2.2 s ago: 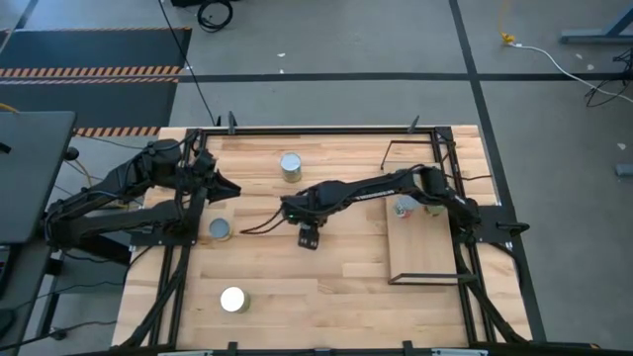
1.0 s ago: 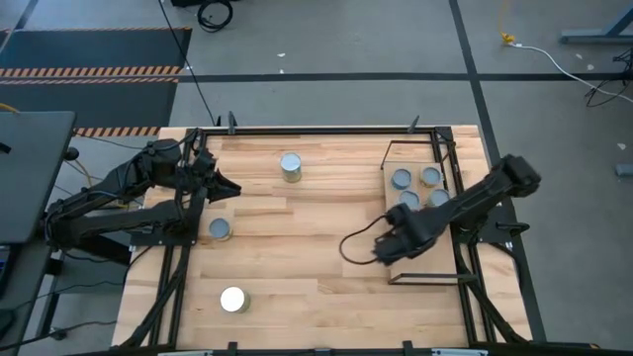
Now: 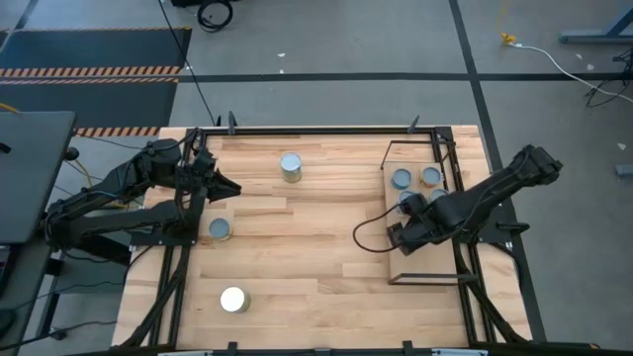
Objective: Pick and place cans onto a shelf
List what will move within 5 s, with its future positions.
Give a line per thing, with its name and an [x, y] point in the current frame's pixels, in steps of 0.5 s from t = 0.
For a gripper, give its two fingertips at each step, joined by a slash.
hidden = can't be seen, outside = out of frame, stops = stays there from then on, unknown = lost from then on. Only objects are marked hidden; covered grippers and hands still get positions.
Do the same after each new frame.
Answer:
yellow-labelled can: [221, 229] [221, 229] [221, 229] [221, 229] hidden hidden hidden hidden hidden hidden [318, 214]
robot's left gripper: [241, 189]/[241, 193] [242, 188]/[242, 191] [228, 225]/[229, 226] [225, 215]/[230, 217] [222, 228]/[235, 234] [224, 233]/[230, 236] [262, 219]/[262, 219] [315, 211]/[315, 211] [314, 214]/[314, 215] [315, 212]/[313, 223] [273, 192]/[273, 205]
robot's right gripper: [399, 233]/[421, 226] [343, 201]/[360, 187] [327, 180]/[337, 159] [335, 172]/[342, 150] [339, 169]/[346, 147] [338, 168]/[347, 147] [347, 157]/[355, 134] [371, 171]/[374, 147] [380, 198]/[381, 175] [385, 201]/[388, 176] [383, 201]/[386, 177]

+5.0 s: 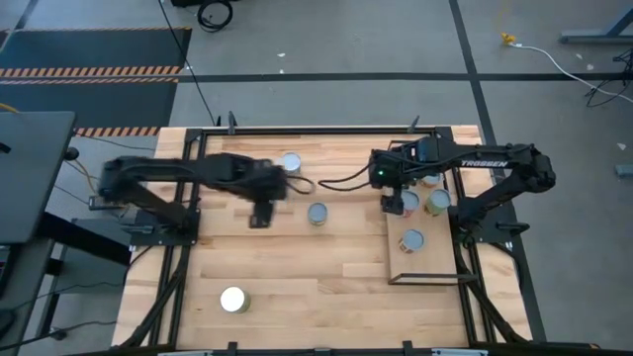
robot's left gripper: [273, 192]/[273, 205] [240, 193]/[243, 204] [243, 194]/[246, 204] [243, 208]/[245, 217] [244, 208]/[247, 217] [254, 182]/[259, 190] [257, 185]/[260, 195] [256, 184]/[259, 195] [254, 184]/[259, 194] [259, 181]/[266, 190] [263, 185]/[271, 193]
robot's right gripper: [383, 201]/[386, 177] [333, 221]/[337, 197] [316, 228]/[316, 204] [314, 225]/[313, 202] [315, 230]/[315, 206] [320, 225]/[323, 210] [343, 226]/[355, 214] [396, 222]/[410, 209] [429, 238]/[436, 221] [429, 244]/[435, 225] [434, 246]/[449, 234]

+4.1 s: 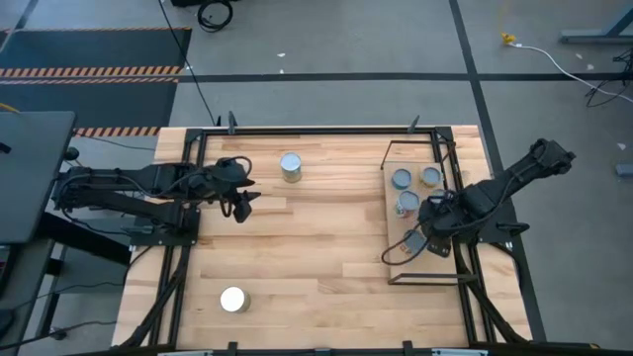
robot's left gripper: [254, 184]/[260, 193] [261, 182]/[268, 190] [262, 187]/[269, 196] [256, 190]/[262, 199] [257, 189]/[263, 199] [258, 190]/[263, 200] [259, 190]/[265, 200] [260, 189]/[266, 199] [260, 190]/[266, 199] [267, 186]/[272, 196] [254, 181]/[256, 191]
robot's right gripper: [432, 238]/[438, 221] [430, 245]/[436, 227] [430, 242]/[447, 231] [429, 242]/[447, 230] [431, 247]/[450, 235] [436, 252]/[454, 239] [427, 247]/[446, 235] [433, 248]/[447, 238] [434, 253]/[450, 240] [435, 248]/[453, 234] [383, 220]/[402, 208]

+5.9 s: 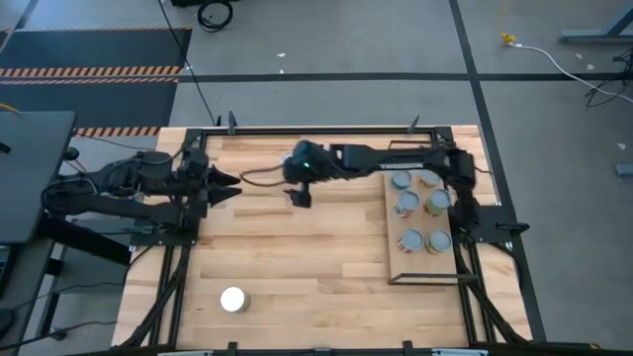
green-labelled can: [291, 167] [291, 167] [291, 167] [294, 167] [329, 196] [367, 224] [392, 239] [418, 253] [415, 255] [413, 258] [415, 261]
robot's left gripper: [240, 181]/[241, 190] [239, 174]/[241, 182] [237, 161]/[240, 171] [237, 157]/[239, 168] [238, 162]/[240, 173] [233, 147]/[237, 159] [238, 149]/[239, 159] [252, 156]/[253, 165] [255, 167]/[255, 177] [255, 173]/[252, 182] [255, 173]/[252, 183]
robot's right gripper: [285, 191]/[288, 164] [275, 173]/[280, 150] [284, 175]/[288, 155] [286, 174]/[291, 159] [311, 194]/[321, 177] [365, 241]/[385, 230] [404, 243]/[426, 237] [408, 256]/[429, 253] [408, 252]/[429, 249] [401, 261]/[424, 258] [407, 263]/[431, 257]

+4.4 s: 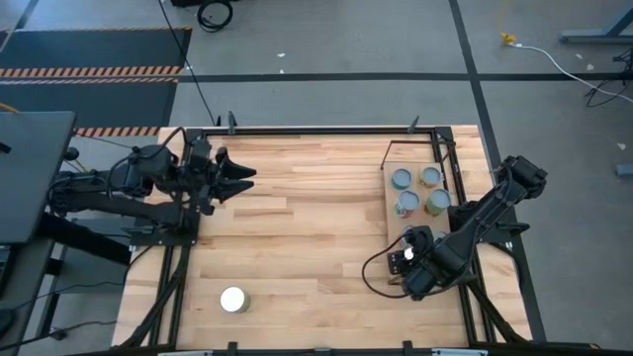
green-labelled can: [412, 257] [415, 260] [417, 264] [416, 266] stops
robot's left gripper: [255, 173]/[252, 182] [255, 173]/[252, 183] [255, 173]/[252, 184] [254, 172]/[252, 183] [254, 171]/[251, 183] [254, 171]/[252, 183] [254, 172]/[252, 183] [255, 176]/[254, 188] [230, 234]/[231, 240] [197, 284]/[197, 284] [191, 308]/[196, 316]
robot's right gripper: [401, 261]/[423, 258] [406, 261]/[430, 256] [409, 266]/[432, 259] [410, 273]/[432, 264] [410, 276]/[432, 267] [408, 282]/[430, 273] [409, 285]/[432, 274] [403, 264]/[428, 259] [371, 210]/[392, 207] [353, 214]/[366, 196] [381, 267]/[381, 240]

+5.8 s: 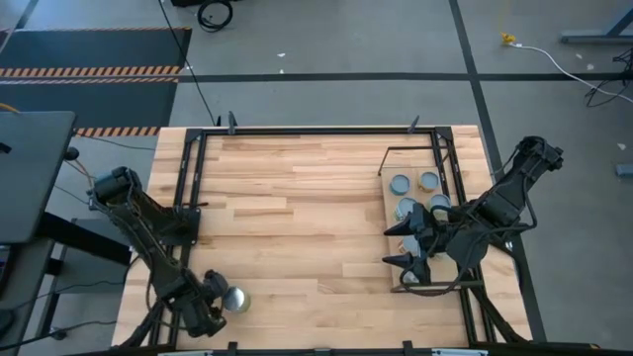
green-labelled can: [235, 300] [271, 268] [305, 251] [312, 249] [312, 249] [312, 249] [312, 248] [366, 236] [412, 233] [447, 243] [475, 250]
robot's left gripper: [205, 307]/[213, 319] [259, 273]/[267, 284] [303, 238]/[309, 251] [263, 210]/[268, 223] [237, 189]/[241, 201] [233, 189]/[238, 202] [238, 191]/[242, 204] [242, 190]/[246, 202] [245, 186]/[248, 199] [250, 180]/[252, 185] [251, 179]/[254, 186]
robot's right gripper: [384, 260]/[385, 235] [379, 253]/[382, 228] [358, 244]/[358, 214] [322, 264]/[318, 233] [306, 261]/[302, 234] [307, 263]/[302, 237] [307, 259]/[304, 236] [335, 250]/[336, 229] [409, 238]/[421, 224] [452, 246]/[459, 231] [465, 252]/[473, 236]

